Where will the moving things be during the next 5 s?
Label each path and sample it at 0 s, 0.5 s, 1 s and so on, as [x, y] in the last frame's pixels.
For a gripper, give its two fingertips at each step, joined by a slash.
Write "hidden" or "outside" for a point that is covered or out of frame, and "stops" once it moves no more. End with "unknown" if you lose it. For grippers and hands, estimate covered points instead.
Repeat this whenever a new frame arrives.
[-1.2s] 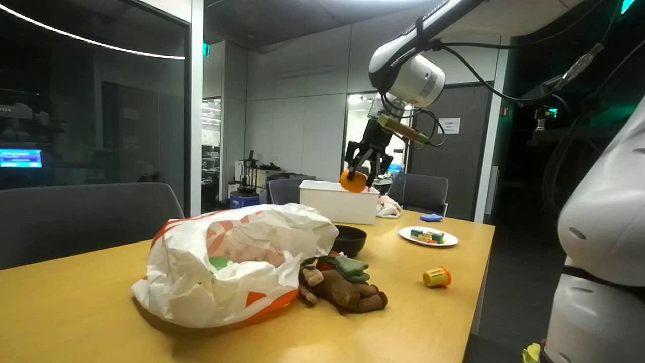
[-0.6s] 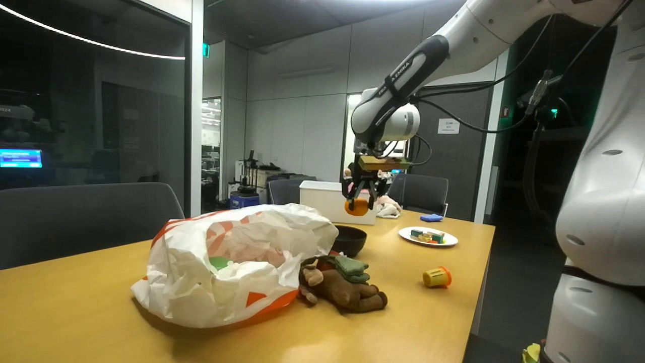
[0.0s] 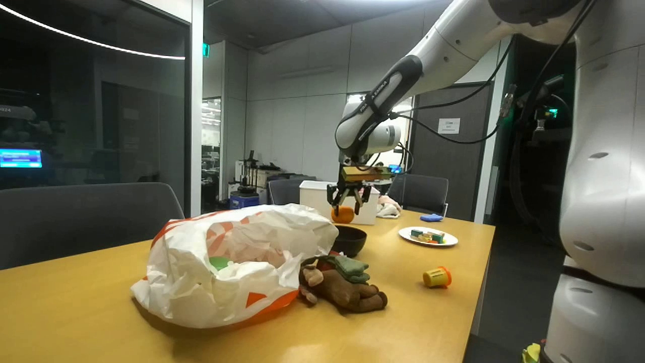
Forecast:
orange toy fruit: [343, 215] [344, 225] [346, 234] [348, 242] stops
green toy fruit: [218, 274] [218, 274] [218, 274] [218, 274] [218, 274] hidden hidden [213, 268] [239, 247] [261, 208] [295, 187]
gripper: [356, 213]/[338, 215] [334, 208]/[309, 202] [303, 197]/[275, 187] [289, 237]/[264, 233] [256, 254]/[234, 257] [237, 259]/[219, 269] [228, 269]/[217, 281] [223, 261]/[213, 271] [258, 244]/[245, 248] [281, 208]/[262, 201] [312, 179]/[292, 172]

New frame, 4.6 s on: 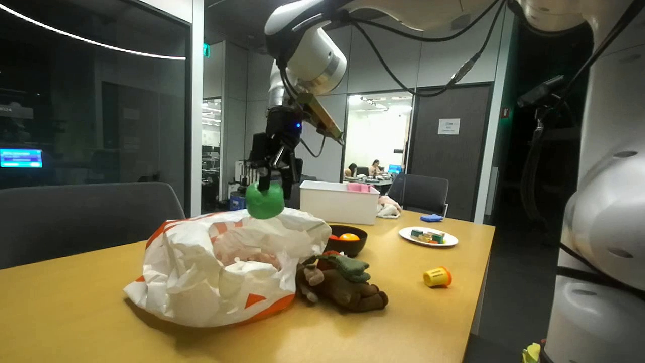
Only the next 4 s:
green toy fruit: [265, 200] [302, 184] [325, 185] [344, 190] [355, 202] [348, 213] [342, 222] [332, 227] [332, 227]
gripper: [285, 200]/[266, 191] [320, 179]/[301, 173] [357, 190]/[337, 188] [378, 180]/[359, 181] [369, 200]/[350, 203] [361, 213]/[342, 216] [356, 216]/[336, 220] [352, 213]/[327, 215] [355, 200]/[328, 202]

